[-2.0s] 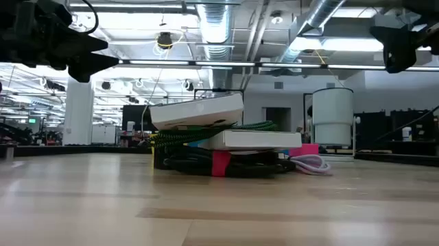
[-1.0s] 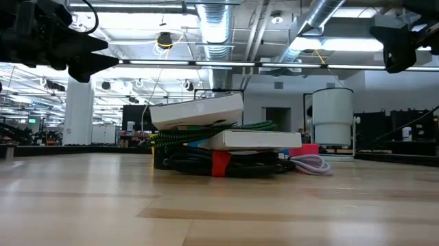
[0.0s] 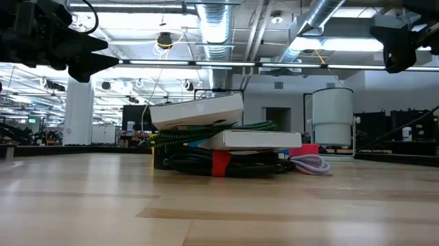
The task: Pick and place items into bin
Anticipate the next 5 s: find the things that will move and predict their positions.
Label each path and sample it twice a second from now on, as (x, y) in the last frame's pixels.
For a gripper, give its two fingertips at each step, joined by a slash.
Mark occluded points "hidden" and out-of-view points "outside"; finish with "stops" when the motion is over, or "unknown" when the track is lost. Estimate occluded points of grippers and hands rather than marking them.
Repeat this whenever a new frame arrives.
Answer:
robot's left gripper: (118, 62)/(108, 49) (118, 62)/(108, 49) (118, 57)/(109, 44) outside outside outside (55, 1)/outside (51, 10)/outside (81, 9)/outside (108, 1)/outside (119, 18)/(79, 21)

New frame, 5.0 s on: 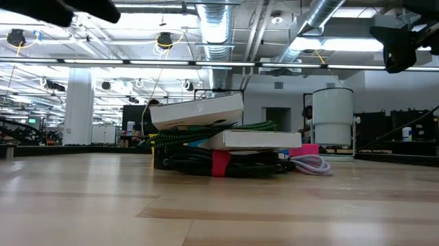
robot's left gripper: (119, 18)/(79, 21) (140, 47)/(122, 81) (147, 69)/(126, 117) (155, 75)/(142, 127) (169, 86)/(158, 135) (175, 93)/(164, 141) (176, 93)/(164, 141) (179, 95)/(169, 141) (183, 93)/(173, 139) (186, 91)/(176, 138) (185, 96)/(177, 131)
robot's right gripper: (402, 5)/(371, 31) (402, 8)/(371, 33) (402, 11)/(371, 35) (402, 15)/(371, 38) stops

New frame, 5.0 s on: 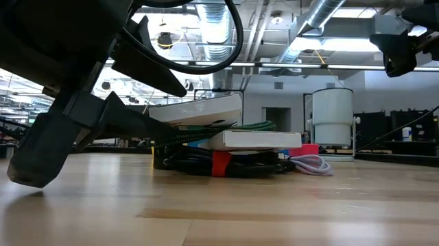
white adapter box with printed picture: (196, 113) (196, 112) (196, 112) (196, 113) (196, 113) (196, 112) (197, 112) (197, 111) (198, 110) (198, 108) (197, 104)
robot's left gripper: (185, 96)/(177, 131) (184, 98)/(178, 129) (185, 96)/(179, 128) (183, 93)/(176, 126) (183, 93)/(176, 126) (183, 93)/(176, 126) (183, 94)/(176, 126) (182, 100)/(178, 118) (181, 102)/(178, 115) (181, 100)/(179, 110) (179, 90)/(177, 99)

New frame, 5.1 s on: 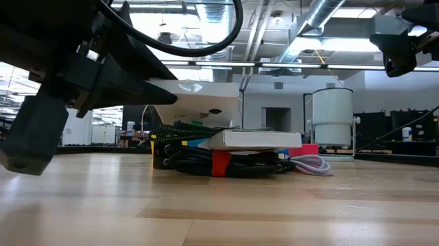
white adapter box with printed picture: (196, 103) (192, 69) (187, 34) (207, 51) (227, 68) (231, 78) (229, 95) hidden hidden hidden hidden
robot's left gripper: (178, 87)/(177, 97) (178, 68)/(178, 77) (173, 12)/(173, 19) (183, 28)/(182, 32) (228, 48)/(228, 49) (223, 62)/(223, 63) (224, 82)/(224, 83) (225, 86)/(225, 88) (226, 84)/(227, 87) (224, 71)/(227, 71) outside

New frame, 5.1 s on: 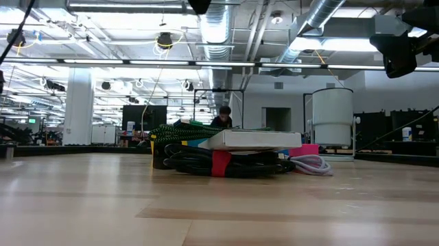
robot's left gripper: outside outside (216, 30)/(201, 8) (222, 30)/(211, 34) (212, 3)/(203, 10) outside outside outside outside outside outside
robot's right gripper: (403, 20)/(371, 42) (403, 21)/(371, 42) (403, 22)/(371, 43) (403, 22)/(371, 43) (403, 22)/(371, 43) (403, 22)/(371, 43) (403, 22)/(371, 43) (403, 2)/(371, 27) outside (358, 21)/(360, 41) (345, 47)/(350, 51)

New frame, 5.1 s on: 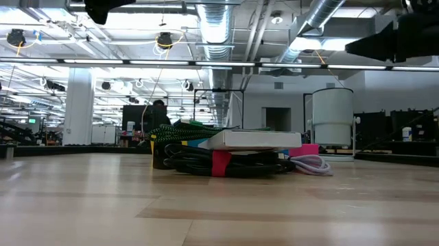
robot's left gripper: outside (135, 1)/outside (133, 5)/outside (133, 6)/outside (131, 13)/(126, 2) stops
robot's right gripper: (344, 48)/(345, 50) (334, 61)/(335, 53) (329, 62)/(330, 43) (330, 90)/(326, 58) (330, 89)/(324, 52) (353, 133)/(332, 94) (345, 156)/(315, 113) (324, 160)/(299, 120) (320, 158)/(296, 119) (315, 150)/(301, 128) (317, 152)/(300, 127)

